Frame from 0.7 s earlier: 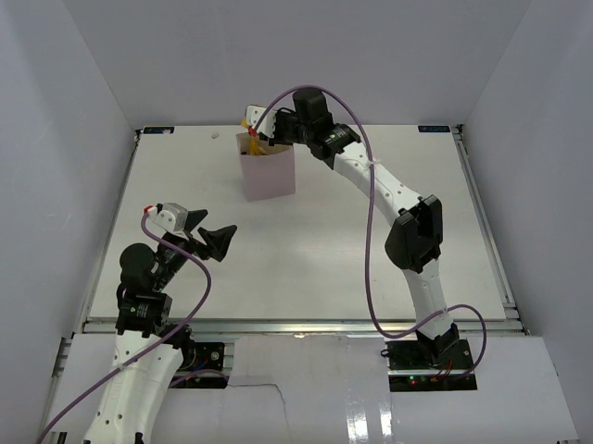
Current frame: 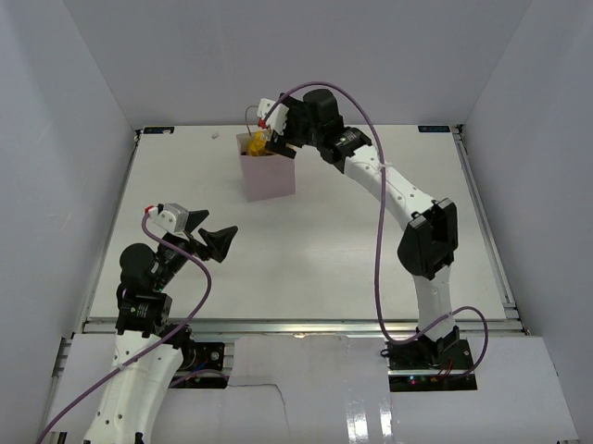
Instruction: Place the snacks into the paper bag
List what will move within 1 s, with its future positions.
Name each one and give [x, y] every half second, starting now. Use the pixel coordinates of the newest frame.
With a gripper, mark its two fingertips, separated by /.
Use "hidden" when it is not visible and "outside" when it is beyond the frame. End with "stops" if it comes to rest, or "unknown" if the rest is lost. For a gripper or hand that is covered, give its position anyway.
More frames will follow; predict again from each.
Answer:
robot's left gripper: [209, 211]/[236, 225] [216, 213]/[242, 230] [225, 216]/[249, 234]
robot's right gripper: [275, 141]/[285, 111] [378, 198]/[407, 182] [404, 230]/[436, 223]

